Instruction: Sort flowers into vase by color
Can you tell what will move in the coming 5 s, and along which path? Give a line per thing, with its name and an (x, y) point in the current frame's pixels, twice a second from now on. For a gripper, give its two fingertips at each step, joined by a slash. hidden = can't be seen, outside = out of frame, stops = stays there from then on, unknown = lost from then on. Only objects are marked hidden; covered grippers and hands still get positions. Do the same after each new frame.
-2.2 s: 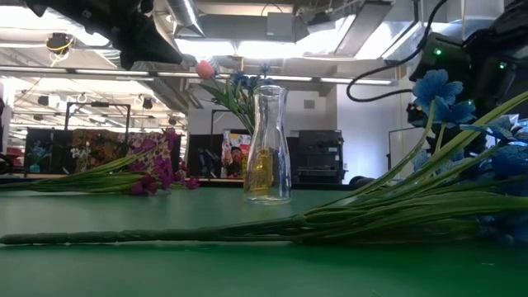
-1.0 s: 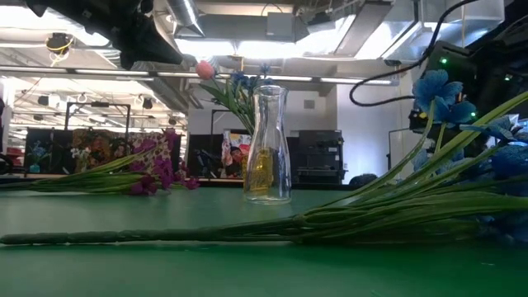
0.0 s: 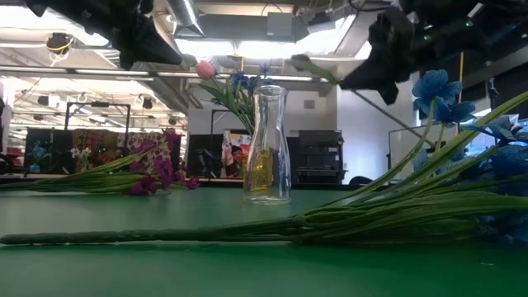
dark tulip with long stem: (356, 95) (356, 31) (342, 29) (327, 26) (290, 30) (268, 36) (264, 55) (253, 76) (251, 85) stops
robot's left gripper: (180, 62)/(181, 61) (180, 62)/(180, 62) (180, 62)/(180, 62) (180, 62)/(180, 62) (179, 64)/(179, 64) (179, 64)/(179, 64) (179, 65)/(179, 64) (180, 63)/(180, 63) (173, 38)/(173, 38) (143, 71)/(144, 69) (99, 116)/(100, 115)
robot's right gripper: (340, 84)/(340, 85) outside/(335, 1) outside outside outside outside (255, 4)/(254, 11) (256, 21)/(256, 34) (277, 5)/(276, 19) (287, 4)/(286, 18) (289, 0)/(287, 15)

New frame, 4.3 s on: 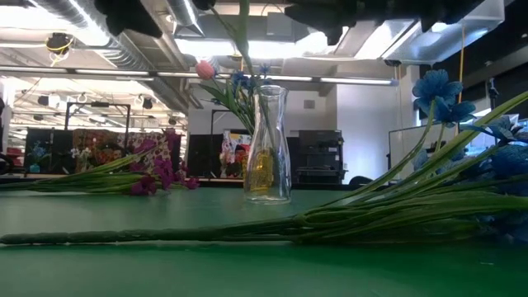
purple flower bunch: (97, 172) (97, 172) (97, 172) (95, 173) (97, 173) (99, 169) (128, 114) (151, 69) hidden hidden hidden
robot's left gripper: (160, 39)/(160, 38) (114, 97)/(115, 94) (78, 153)/(79, 151) (68, 180)/(76, 179) (78, 186)/(85, 186) (102, 177)/(103, 177) (142, 129)/(142, 129) (163, 45)/(163, 45) outside outside outside
robot's right gripper: outside/(285, 13) (288, 5)/(286, 19) outside/(287, 12) (290, 0)/(287, 15) (289, 6)/(288, 20) outside/(293, 8) outside outside outside outside outside

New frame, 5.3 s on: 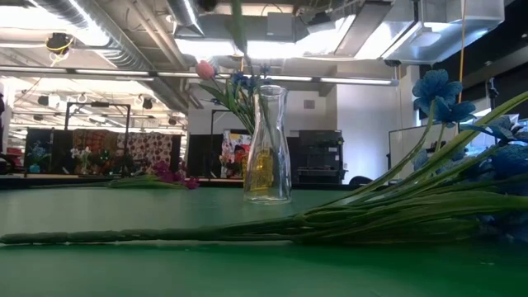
purple flower bunch: hidden hidden hidden hidden hidden (294, 7) (284, 21) (272, 42) (270, 54) (267, 81) (268, 90)
robot's right gripper: outside outside outside outside outside outside (273, 33)/(273, 35) (262, 67)/(262, 69) (262, 83)/(262, 84) (264, 76)/(263, 87) (283, 73)/(280, 91)

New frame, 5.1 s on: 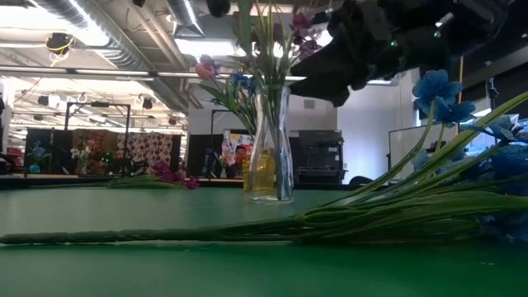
reddish-pink tulip with long stem: hidden hidden hidden hidden hidden hidden hidden hidden (41, 99) (16, 10) hidden
robot's left gripper: outside (173, 30)/(180, 25) (166, 45)/(171, 38) (146, 29)/(146, 12) (46, 75)/(23, 61) outside outside outside (3, 101)/(2, 100) outside outside
robot's right gripper: (292, 73)/(289, 91) (336, 44)/(332, 64) (379, 51)/(371, 73) (390, 33)/(379, 58) (387, 35)/(377, 59) (387, 36)/(377, 59) (386, 34)/(375, 57) (383, 28)/(372, 52) outside/(360, 26) outside outside

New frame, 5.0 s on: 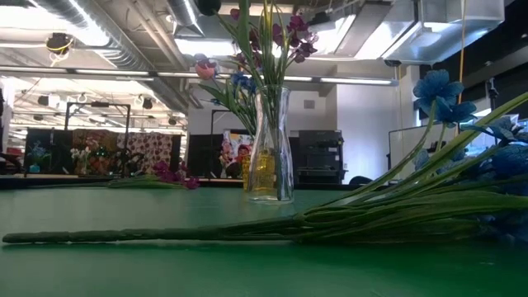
reddish-pink tulip with long stem: hidden hidden hidden hidden hidden (139, 8) hidden (305, 13) (290, 29) (275, 31) (267, 29)
robot's right gripper: outside outside outside outside outside outside outside (313, 15)/(313, 16) (300, 53)/(300, 53) (286, 23)/(286, 24) (275, 29)/(275, 30)

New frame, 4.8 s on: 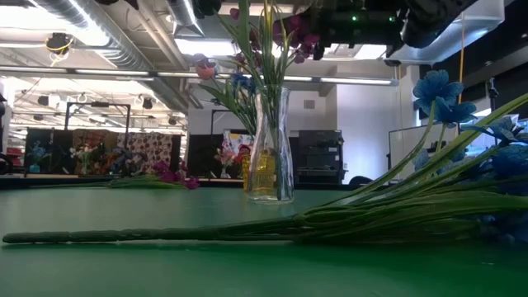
reddish-pink tulip with long stem: (267, 29) (267, 30) (267, 31) (267, 33) (267, 34) (267, 36) (267, 41) (267, 50) (267, 56) stops
pink tulip: (233, 116) (233, 116) (233, 116) (233, 116) (233, 116) (233, 116) (236, 117) (240, 119) (245, 122) (252, 123) (256, 124)
blue flower bunch: (249, 116) (249, 116) (249, 116) (249, 116) (249, 116) (249, 116) (251, 117) (255, 118) (259, 120) (269, 121) (275, 122)
robot's left gripper: outside outside outside outside outside outside (241, 33)/(241, 33) (256, 65)/(256, 65) (255, 75)/(255, 75) (257, 91)/(257, 91) (259, 103)/(259, 103)
robot's right gripper: (275, 26)/(275, 27) (275, 32)/(275, 32) (275, 33)/(275, 33) (275, 36)/(275, 37) (275, 36)/(275, 39) (282, 31)/(285, 42) (294, 19)/(296, 32) (295, 30)/(297, 42) stops

